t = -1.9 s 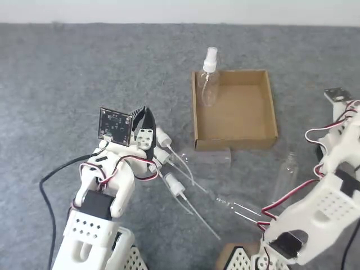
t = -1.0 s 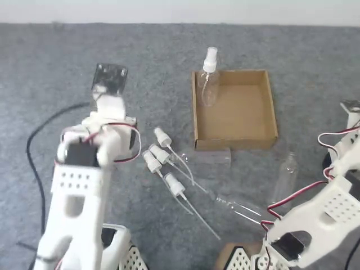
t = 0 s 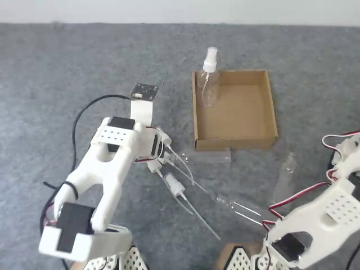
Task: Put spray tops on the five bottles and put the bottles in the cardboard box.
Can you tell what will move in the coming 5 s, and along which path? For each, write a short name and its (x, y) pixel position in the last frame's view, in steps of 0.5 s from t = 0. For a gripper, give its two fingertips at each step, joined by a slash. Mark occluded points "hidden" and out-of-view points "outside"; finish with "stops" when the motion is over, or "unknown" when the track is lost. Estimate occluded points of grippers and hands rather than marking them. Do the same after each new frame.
white spray top with tube: (161, 174) (152, 187) (142, 194) (131, 199) (122, 200) (116, 202) (117, 202) (111, 203) (106, 182) (111, 174) (119, 171)
left gripper: (138, 156)/(152, 159) (130, 164)/(142, 165) (120, 168)/(132, 169) (113, 172)/(125, 172) (113, 175)/(126, 176) (114, 178)/(126, 180) (116, 180)/(128, 181) (113, 185)/(125, 188) (108, 164)/(118, 168) (113, 155)/(124, 158) (121, 150)/(132, 152)
right gripper: (330, 175)/(345, 182) (333, 177)/(349, 184) (325, 187)/(345, 194) (319, 194)/(341, 202) (317, 196)/(340, 203) (316, 197)/(339, 204) (317, 197)/(339, 204) (317, 197)/(339, 204) (317, 197)/(339, 204) (319, 196)/(341, 203) (322, 195)/(342, 201)

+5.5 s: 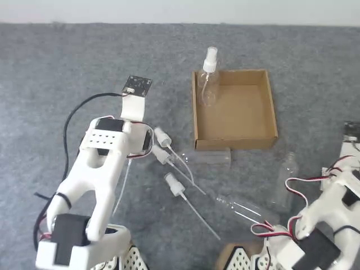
white spray top with tube: (128, 168) (132, 159) (136, 157) (136, 156) (133, 158) (128, 160) (120, 162) (119, 169) (119, 172) (118, 168) (113, 150)
left gripper: (129, 145)/(140, 147) (131, 136)/(142, 138) (134, 135)/(145, 137) (130, 136)/(142, 137) (130, 138)/(141, 139) (127, 138)/(138, 140) (117, 135)/(128, 137) (117, 143)/(128, 145) (117, 146)/(128, 148) (116, 142)/(127, 144) (109, 122)/(122, 123)
right gripper: (325, 194)/(344, 199) (328, 190)/(347, 195) (330, 188)/(349, 192) (330, 188)/(349, 192) (330, 188)/(349, 192) (330, 186)/(349, 191) (329, 179)/(348, 183) (325, 178)/(344, 181) (320, 175)/(339, 177) (309, 170)/(328, 170) (280, 156)/(299, 153)

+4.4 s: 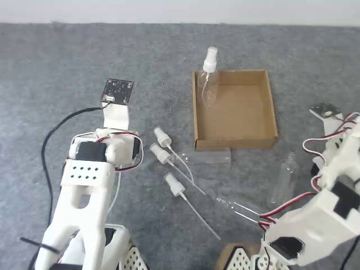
white spray top with tube: (119, 172) (114, 154) (110, 136) (105, 115) (99, 89) (100, 74) (112, 75) (125, 77) (136, 107) (148, 123) (154, 126)
left gripper: (117, 146)/(128, 148) (110, 126)/(123, 127) (104, 106)/(118, 106) (94, 85)/(110, 83) (79, 62)/(97, 57) (76, 49)/(95, 42) (91, 51)/(109, 45) (107, 53)/(124, 47) (121, 83)/(137, 79) (136, 100)/(152, 101) (144, 104)/(160, 106)
right gripper: (315, 173)/(334, 174) (286, 159)/(305, 156) (257, 145)/(276, 139) (222, 141)/(241, 132) (179, 152)/(197, 140) (151, 159)/(169, 144) (147, 160)/(166, 144) (143, 160)/(163, 144) (144, 161)/(166, 143) (144, 162)/(170, 142) (145, 161)/(173, 140)

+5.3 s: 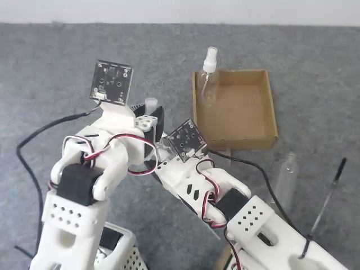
white spray top with tube: (155, 127) (152, 138) (151, 137) (153, 139) (154, 139) (154, 140) (172, 124) (183, 94) (165, 78) (173, 90) (199, 97)
clear plastic bottle: (169, 159) (169, 159) (169, 159) (169, 159) (169, 159) (170, 160) (181, 148) (188, 121) (173, 107) (182, 115) (202, 116)
left gripper: (145, 104)/(161, 106) (132, 92)/(161, 96) (122, 91)/(129, 91) (140, 102)/(145, 103) (138, 97)/(143, 99) (140, 102)/(145, 103) (126, 96)/(131, 97) (133, 111)/(144, 117) (158, 128)/(183, 146) (154, 126)/(182, 146) (155, 126)/(183, 144)
right gripper: (145, 160)/(173, 140) (143, 157)/(170, 138) (142, 155)/(170, 137) (143, 157)/(170, 138) (144, 158)/(170, 138) (144, 158)/(171, 139) (158, 137)/(185, 124) (169, 109)/(197, 100) (154, 99)/(181, 89) (160, 108)/(188, 98) (178, 106)/(208, 97)

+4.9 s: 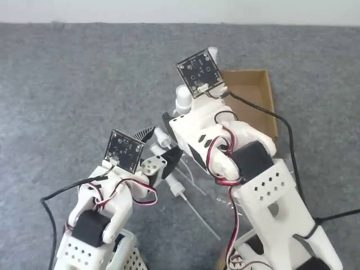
white spray top with tube: (185, 106) (234, 76) (248, 67) (256, 65) (257, 66) (257, 67) (256, 67) hidden hidden (256, 66) (256, 66)
clear plastic bottle: (189, 124) (233, 98) (246, 89) (253, 86) stops
left gripper: (155, 127)/(182, 147) (150, 124)/(175, 135) (141, 121)/(151, 124) (138, 119)/(141, 120) stops
right gripper: (164, 114)/(194, 104) (213, 87)/(242, 82) (232, 81)/(258, 79) (240, 79)/(265, 78) (241, 79)/(265, 79) (241, 80)/(265, 81) (238, 83)/(265, 83) (236, 83)/(266, 82) (240, 76)/(270, 76) (246, 80)/(277, 81) (254, 116)/(285, 117)

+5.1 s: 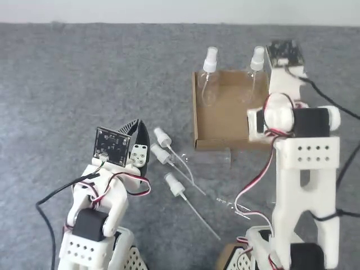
left gripper: (138, 119)/(141, 120) (138, 119)/(141, 120) (139, 121)/(142, 121) (139, 121)/(142, 121) (139, 121)/(142, 121) (137, 117)/(142, 117) (143, 138)/(149, 140) (160, 176)/(169, 183) (161, 191)/(171, 199) (152, 184)/(161, 191) (166, 182)/(176, 186)
right gripper: (256, 125)/(287, 126) (264, 157)/(294, 160) (270, 173)/(298, 178) (274, 179)/(299, 185) (277, 183)/(301, 190) (304, 190)/(326, 198) (320, 197)/(341, 204) (323, 201)/(345, 206) stops

